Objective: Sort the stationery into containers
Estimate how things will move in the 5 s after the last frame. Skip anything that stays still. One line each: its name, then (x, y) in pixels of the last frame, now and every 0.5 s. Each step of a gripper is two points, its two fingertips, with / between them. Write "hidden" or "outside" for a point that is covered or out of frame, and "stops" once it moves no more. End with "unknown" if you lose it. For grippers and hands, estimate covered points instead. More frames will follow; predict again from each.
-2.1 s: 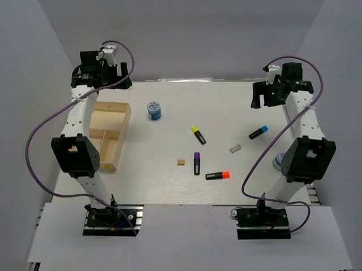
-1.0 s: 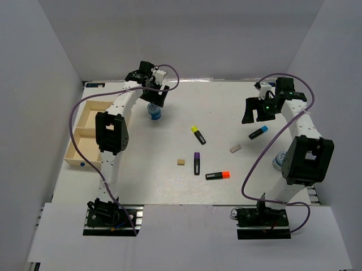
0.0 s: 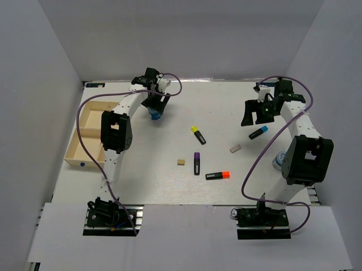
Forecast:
blue jar with patterned lid: (154, 111) (153, 107) (140, 83) (101, 103) (99, 108) (100, 112) (101, 111) (103, 115) stops
robot's left gripper: (149, 108)/(162, 114) (151, 108)/(161, 113) (133, 81)/(147, 85) (94, 102)/(109, 103) (93, 108)/(106, 108) (92, 112)/(105, 111) (93, 110)/(107, 110) (96, 113)/(111, 112) (91, 70)/(110, 74) (106, 87)/(122, 91) (111, 87)/(126, 91)
robot's right gripper: (242, 125)/(255, 123) (242, 125)/(255, 124) (242, 125)/(255, 124) (240, 126)/(254, 124) (239, 128)/(252, 126) (241, 129)/(255, 127) (245, 128)/(260, 125) (245, 127)/(260, 125) (261, 133)/(279, 129) (274, 154)/(293, 152) (275, 156)/(288, 154)

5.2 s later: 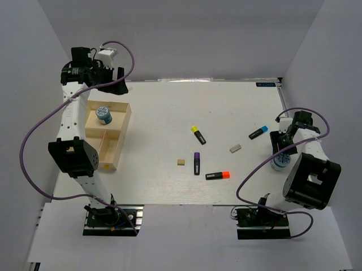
pale blue jar with patterned lid: (281, 161) (274, 154) (251, 132) (189, 128) (182, 139) (182, 140) (182, 140) (182, 140) (182, 140) (182, 140) (166, 125)
robot's left gripper: (112, 87)/(128, 91) (115, 90)/(130, 93) (118, 90)/(132, 92) (111, 96)/(126, 94) (101, 96)/(116, 92) (108, 88)/(122, 85) (165, 125)/(177, 133) (177, 128)/(188, 138) (178, 133)/(188, 144) (180, 133)/(187, 142) (168, 126)/(177, 134)
robot's right gripper: (274, 155)/(287, 154) (269, 151)/(281, 149) (243, 128)/(252, 122) (181, 129)/(185, 120) (169, 144)/(172, 132) (188, 112)/(198, 100) (244, 134)/(259, 130) (249, 138)/(264, 135) stops

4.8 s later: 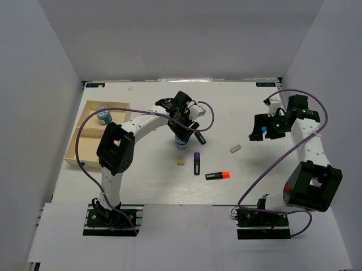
pale blue jar with patterned lid: (182, 139) (151, 112) (118, 101) (113, 104) (115, 111) (116, 115) (117, 117) (117, 117) (117, 117) hidden hidden
blue-capped black highlighter: (258, 133) (258, 133) (258, 133) (258, 133) (258, 133) (258, 133) (258, 133) (258, 132) (257, 131) (242, 127) (227, 124)
robot's left gripper: (178, 132)/(186, 141) (147, 107)/(159, 112) (99, 90)/(112, 91) (108, 101)/(120, 102) (109, 105)/(121, 106) (111, 111)/(123, 112) (111, 105)/(126, 106) (110, 92)/(125, 93) (110, 95)/(125, 96) (115, 101)/(129, 102) (146, 112)/(154, 114)
robot's right gripper: (251, 139)/(265, 137) (250, 140)/(265, 138) (250, 140)/(263, 139) (249, 141)/(262, 140) (250, 140)/(264, 139) (253, 139)/(268, 141) (260, 137)/(276, 143) (253, 135)/(266, 142) (256, 127)/(265, 131) (253, 129)/(258, 131) (235, 127)/(239, 129)

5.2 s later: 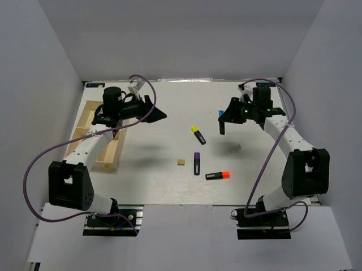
blue-capped black highlighter: (222, 123) (207, 124) (199, 125) (197, 126) (171, 118) (122, 116) (85, 129) (81, 144) (86, 151) stops
robot's left gripper: (159, 113)/(166, 115) (183, 124)/(191, 126) (192, 125)/(200, 127) (198, 128)/(200, 129) (180, 124)/(182, 124) (122, 112)/(124, 112) (79, 131)/(82, 131) (76, 146)/(79, 146) (78, 146)/(86, 145) (76, 119)/(91, 118) (104, 116)/(116, 115)
robot's right gripper: (219, 119)/(223, 120) (205, 116)/(209, 118) (197, 121)/(201, 122) (195, 122)/(199, 123) (199, 116)/(212, 119) (216, 118)/(229, 117) (219, 123)/(231, 122) (218, 125)/(230, 124) (222, 127)/(231, 126) (201, 141)/(211, 136) (200, 137)/(203, 136)

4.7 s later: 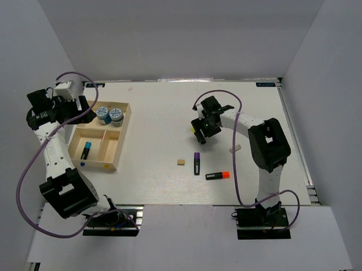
yellow-capped black highlighter: (199, 135) (198, 135) (183, 121) (179, 122) (177, 121) (132, 105) (82, 120) (93, 149) (92, 150) hidden (92, 151)
robot's left gripper: (81, 114)/(96, 114) (120, 114)/(130, 113) (159, 115)/(166, 112) (171, 113)/(177, 111) (175, 114)/(177, 113) (133, 94)/(136, 94) (82, 112)/(86, 112) (94, 142)/(97, 141) (89, 130)/(98, 130) (152, 132)/(159, 135) (184, 152)/(195, 158)
robot's right gripper: (199, 141)/(209, 136) (199, 138)/(202, 137) (184, 125)/(187, 124) (177, 125)/(180, 124) (175, 125)/(179, 124) (195, 122)/(207, 116) (208, 129)/(221, 122) (209, 130)/(221, 124) (209, 131)/(222, 125) (217, 130)/(231, 126) (224, 128)/(239, 126)

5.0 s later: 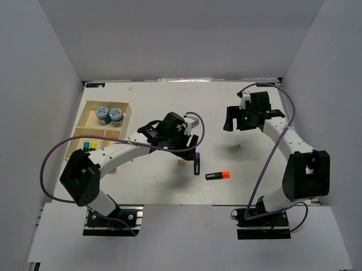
purple-capped black highlighter: (197, 164) (197, 164) (198, 162) (198, 155) (168, 136) (104, 133) (74, 139) (75, 145) (79, 150) hidden (78, 151)
robot's left gripper: (184, 152)/(195, 158) (194, 164)/(203, 169) (194, 160)/(202, 165) (197, 161)/(201, 164) (158, 122)/(163, 123) (93, 126)/(99, 126) (71, 141)/(76, 141) (72, 145)/(77, 146) (68, 141)/(81, 141) (125, 102)/(136, 106) (194, 135)/(201, 145)
robot's right gripper: (224, 128)/(239, 127) (227, 126)/(241, 126) (229, 124)/(244, 124) (231, 124)/(245, 124) (232, 124)/(246, 124) (232, 126)/(246, 126) (231, 126)/(245, 126) (231, 126)/(245, 127) (230, 127)/(244, 127) (234, 124)/(248, 125) (254, 124)/(267, 129)

